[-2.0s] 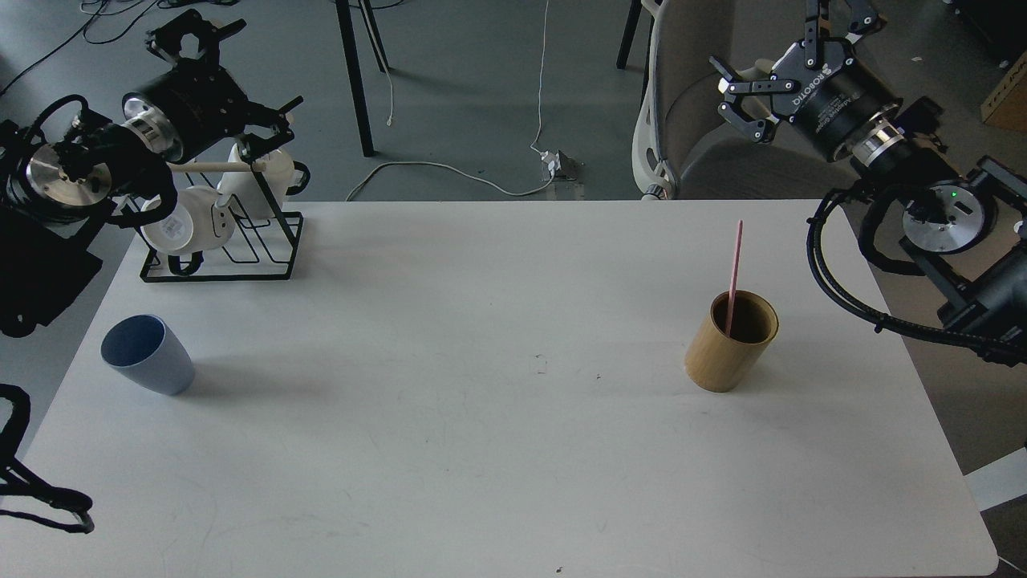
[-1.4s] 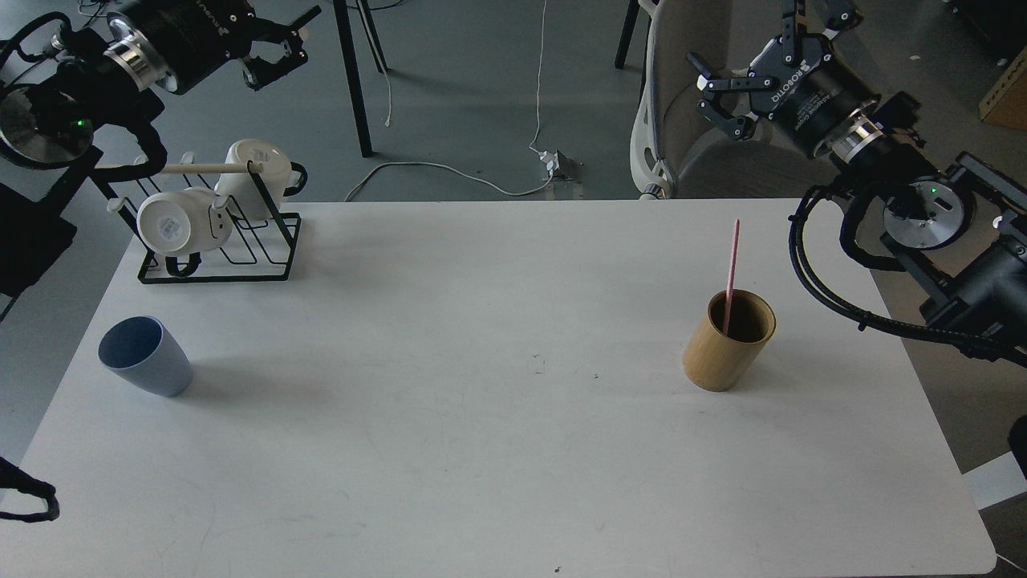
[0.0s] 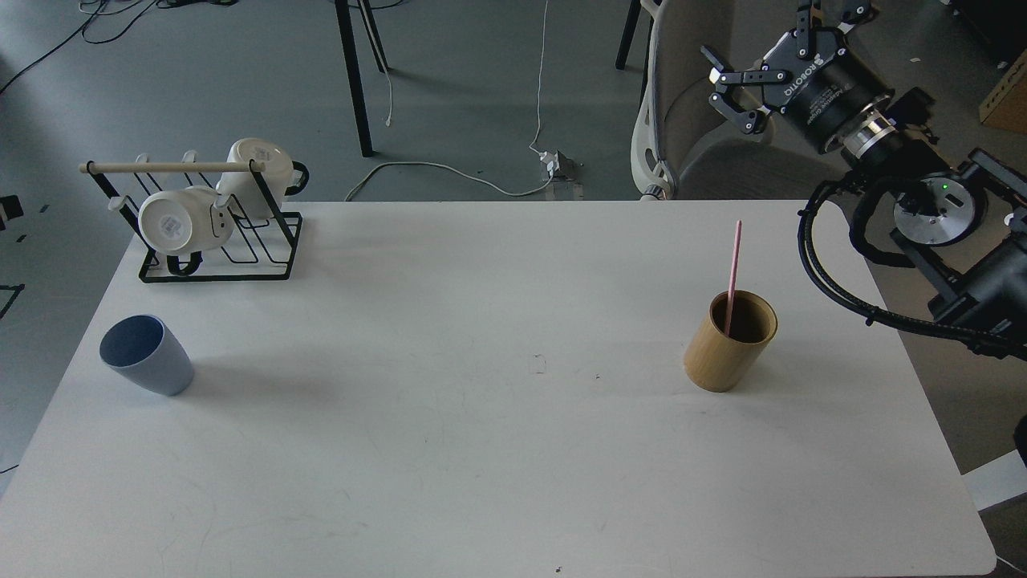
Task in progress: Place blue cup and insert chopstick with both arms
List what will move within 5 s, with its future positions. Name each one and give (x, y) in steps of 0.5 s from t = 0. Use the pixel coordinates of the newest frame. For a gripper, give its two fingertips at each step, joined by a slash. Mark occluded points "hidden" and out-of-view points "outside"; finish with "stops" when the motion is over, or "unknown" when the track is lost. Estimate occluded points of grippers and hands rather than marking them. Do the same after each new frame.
blue cup: (148, 355) (148, 355) (148, 355) (149, 355) (148, 355) (140, 355) (132, 328) (275, 264) (444, 288) (496, 332) (491, 340)
robot's left gripper: (4, 209)/outside (66, 285)/outside (117, 319)/(53, 317) (122, 327)/(65, 326) (117, 342)/(74, 342) (101, 342)/(84, 342) (91, 320)/(91, 320) (241, 202)/(241, 202) (446, 272)/(446, 272) (490, 305)/(490, 305) (481, 312)/(479, 309)
robot's right gripper: outside/(707, 42) outside/(708, 44) outside/(712, 45) outside/(712, 46) outside/(714, 42) outside/(718, 51) outside/(718, 53) outside/(738, 64) outside/(802, 19) stops

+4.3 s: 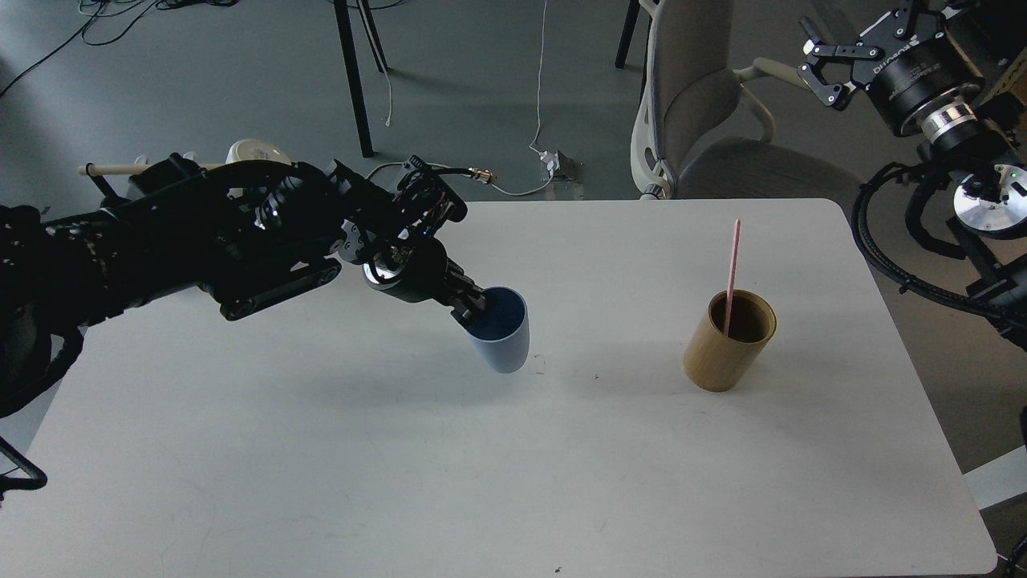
blue cup: (497, 329) (493, 337) (489, 344) (491, 353) stops
robot's left gripper: (487, 300)/(487, 300) (483, 310)/(481, 308) (480, 317)/(478, 313) (480, 324)/(471, 312) (463, 312)/(432, 282) (476, 277)/(437, 270) (351, 41)/(365, 99) (295, 38)/(329, 102) (309, 46)/(342, 109) (309, 59)/(342, 121) (313, 64)/(345, 126)
robot's right gripper: outside/(808, 15) outside/(808, 18) outside/(806, 23) outside/(804, 26) outside/(801, 22) outside/(816, 8) outside/(867, 46) (758, 207)/(814, 194) (704, 239)/(734, 232) (712, 249)/(732, 245) (717, 246)/(728, 244)

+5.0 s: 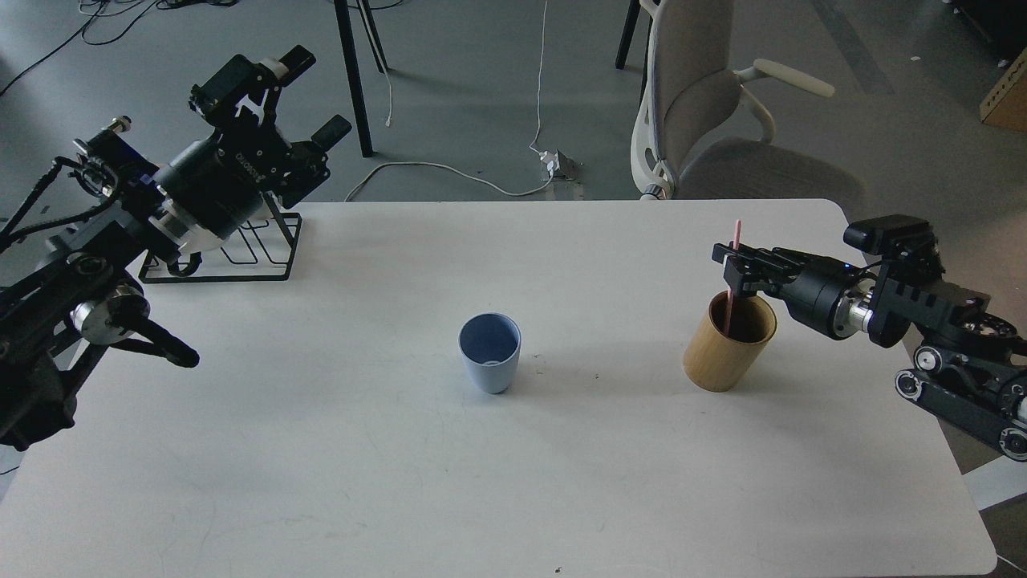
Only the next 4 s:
pink chopstick: (730, 300) (730, 300) (730, 295) (698, 279) (601, 255) (504, 231) (456, 251) (462, 287) (467, 316)
robot's left gripper: (313, 64)/(345, 126) (312, 68)/(344, 129) (314, 73)/(345, 134) (314, 74)/(345, 135) (323, 82)/(353, 142) (310, 95)/(340, 154) stops
robot's right gripper: (717, 246)/(728, 244) (720, 244)/(727, 243) (731, 236)/(735, 235) (742, 208)/(743, 208) (799, 67)/(800, 67) (526, 102)/(526, 102) (425, 196)/(425, 195) (438, 229)/(443, 225) (423, 245)/(462, 212)

